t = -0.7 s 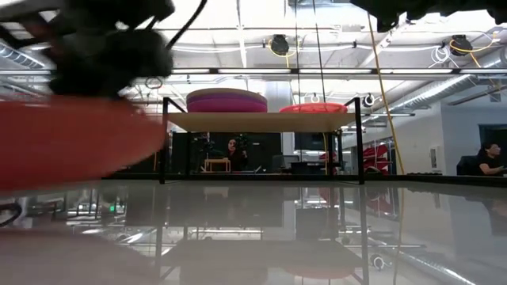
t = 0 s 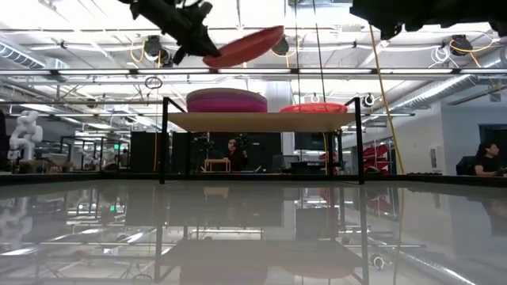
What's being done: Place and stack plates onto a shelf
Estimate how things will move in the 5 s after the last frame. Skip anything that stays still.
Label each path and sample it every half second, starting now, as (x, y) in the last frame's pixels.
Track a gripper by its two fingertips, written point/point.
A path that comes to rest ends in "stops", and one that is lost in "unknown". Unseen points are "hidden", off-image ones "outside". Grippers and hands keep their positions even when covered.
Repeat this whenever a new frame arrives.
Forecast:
red plate: (244, 48) (238, 76) (231, 90) (229, 93) stops
robot's left gripper: (221, 56)/(221, 55) (220, 82)/(221, 82) (208, 90)/(211, 89) (201, 80)/(210, 75) outside (160, 20)/(156, 11) (150, 70)/(147, 62) stops
robot's right gripper: (352, 2)/(348, 8) (351, 9)/(348, 14) (351, 9)/(348, 15) (351, 11)/(348, 17) (387, 7)/(384, 13) (397, 31)/(393, 36) (395, 64)/(391, 68) (393, 79)/(390, 83) (392, 71)/(389, 75) stops

